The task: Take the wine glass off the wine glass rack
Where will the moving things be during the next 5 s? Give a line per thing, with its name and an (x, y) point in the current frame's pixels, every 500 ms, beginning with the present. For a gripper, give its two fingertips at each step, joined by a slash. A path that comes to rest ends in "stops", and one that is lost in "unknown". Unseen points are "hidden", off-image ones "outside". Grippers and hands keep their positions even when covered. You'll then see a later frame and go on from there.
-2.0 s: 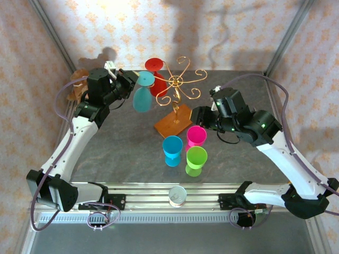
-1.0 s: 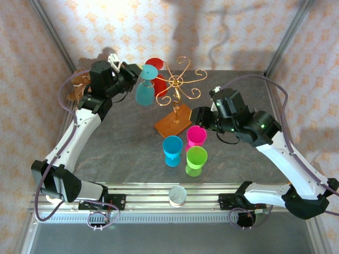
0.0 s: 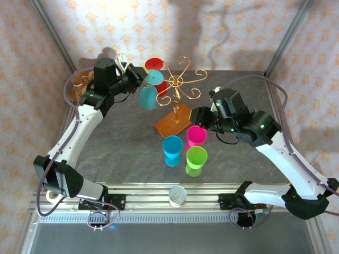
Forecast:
teal plastic wine glass: (150, 92) (151, 92) (151, 94) (142, 99) (117, 119) (103, 124) (94, 124) (92, 125) (94, 125) (103, 124) (108, 124)
robot's left gripper: (148, 72)/(148, 72) (149, 72)/(149, 72) (149, 74)/(149, 74) (143, 79)/(143, 79) (124, 105)/(124, 105) (112, 113)/(112, 113) (112, 126)/(112, 126) (110, 139)/(110, 139) (113, 145)/(113, 145) (116, 145)/(116, 145) (119, 146)/(119, 146)
robot's right gripper: (192, 116)/(198, 118) (191, 115)/(198, 117) (191, 115)/(198, 117) (191, 115)/(198, 117) (193, 118)/(199, 120) (197, 125)/(203, 127) (193, 130)/(199, 131) (182, 130)/(188, 130) (157, 107)/(164, 105) (119, 119)/(129, 110) (107, 121)/(118, 107)

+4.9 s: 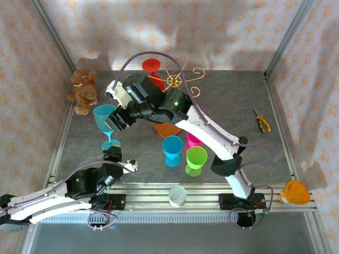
teal plastic wine glass: (106, 124) (112, 124) (114, 124) (115, 126) (116, 128) (118, 129) (122, 128) (126, 124) (130, 127) (135, 131) (136, 139)
robot's left gripper: (119, 146)/(119, 146) (121, 147)/(121, 147) (122, 147)/(122, 147) (122, 147)/(122, 147) (121, 148)/(121, 148) (121, 145)/(120, 151) (122, 143)/(118, 154) (120, 140)/(117, 154) (106, 136)/(110, 150) (92, 132)/(103, 146) (85, 129)/(102, 144)
robot's right gripper: (108, 121)/(119, 108) (103, 123)/(114, 108) (104, 125)/(114, 109) (108, 129)/(113, 117) (113, 128)/(114, 126) (115, 129)/(115, 129) (116, 127)/(117, 127) (120, 123)/(121, 122) (123, 126)/(123, 125) (127, 131)/(128, 130) (130, 140)/(130, 140)

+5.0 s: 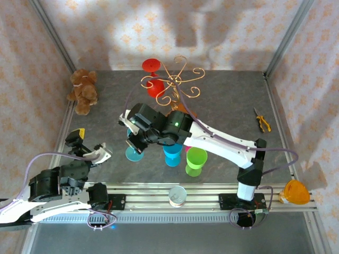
teal plastic wine glass: (136, 139) (137, 149) (146, 152) (151, 156) (150, 159) stops
robot's left gripper: (84, 129)/(102, 143) (84, 125)/(107, 139) (80, 123)/(107, 134) (84, 124)/(110, 134) (84, 124)/(110, 134) (84, 124)/(110, 134) (86, 124)/(112, 134) (95, 119)/(121, 130) (103, 100)/(126, 101) (121, 72)/(134, 64) (137, 62)/(143, 55)
robot's right gripper: (130, 140)/(130, 140) (132, 151)/(133, 151) (142, 155)/(142, 155) (143, 157)/(144, 157) (143, 160)/(143, 160) (141, 162)/(145, 159) (138, 160)/(145, 154) (146, 149)/(154, 143) (158, 141)/(168, 134) (181, 113)/(192, 110) (181, 105)/(191, 103)

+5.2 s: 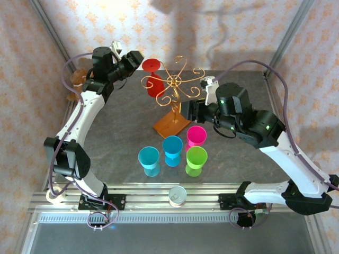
robot's left gripper: (138, 61)/(142, 56) (139, 61)/(143, 56) (140, 61)/(143, 56) (143, 63)/(146, 58) (143, 64)/(146, 59) (144, 64)/(147, 60) (146, 64)/(148, 61) (147, 64)/(148, 63) (148, 61)/(148, 61) (148, 59)/(148, 59) (147, 58)/(147, 58)

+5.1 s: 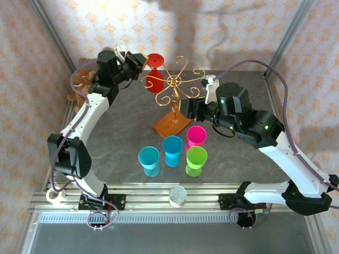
red plastic wine glass: (155, 74) (155, 73) (156, 73) (156, 72) (156, 74) (156, 77) (143, 78) (130, 80) (116, 91) (101, 106) (93, 119)
robot's left gripper: (147, 57)/(147, 57) (147, 57)/(147, 57) (148, 55)/(148, 55) (150, 55)/(150, 55) (151, 59)/(151, 59) (149, 59)/(149, 59) (140, 61)/(140, 61) (123, 63)/(123, 63) (116, 77)/(116, 77) (106, 92)/(106, 92) (110, 111)/(110, 111)
robot's right gripper: (181, 103)/(191, 101) (181, 102)/(191, 101) (181, 102)/(191, 101) (181, 103)/(191, 101) (181, 102)/(191, 101) (180, 102)/(191, 101) (178, 103)/(188, 103) (175, 104)/(185, 103) (175, 106)/(185, 106) (173, 105)/(183, 105) (171, 105)/(180, 105)

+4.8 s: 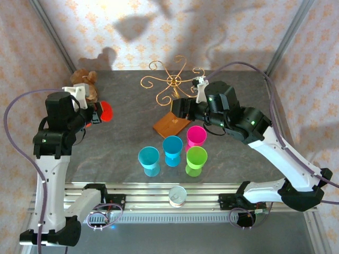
red plastic wine glass: (91, 116) (95, 123) (83, 128) (84, 130) (87, 130) (99, 126) (98, 124) (97, 121) (98, 120) (100, 120) (102, 119)
robot's left gripper: (100, 105)/(100, 105) (115, 122)/(116, 122) (107, 138)/(107, 138) (105, 146)/(105, 146) (105, 149)/(105, 149) (110, 150)/(110, 150) (107, 148)/(107, 148) (108, 144)/(108, 144) (109, 144)/(109, 144) stops
robot's right gripper: (172, 104)/(182, 104) (170, 105)/(180, 105) (171, 107)/(181, 106) (145, 108)/(154, 102) (118, 109)/(126, 102) (105, 115)/(114, 105) (97, 121)/(106, 106) (92, 120)/(100, 102) (94, 107)/(103, 93) (94, 109)/(101, 95) (96, 117)/(101, 106)

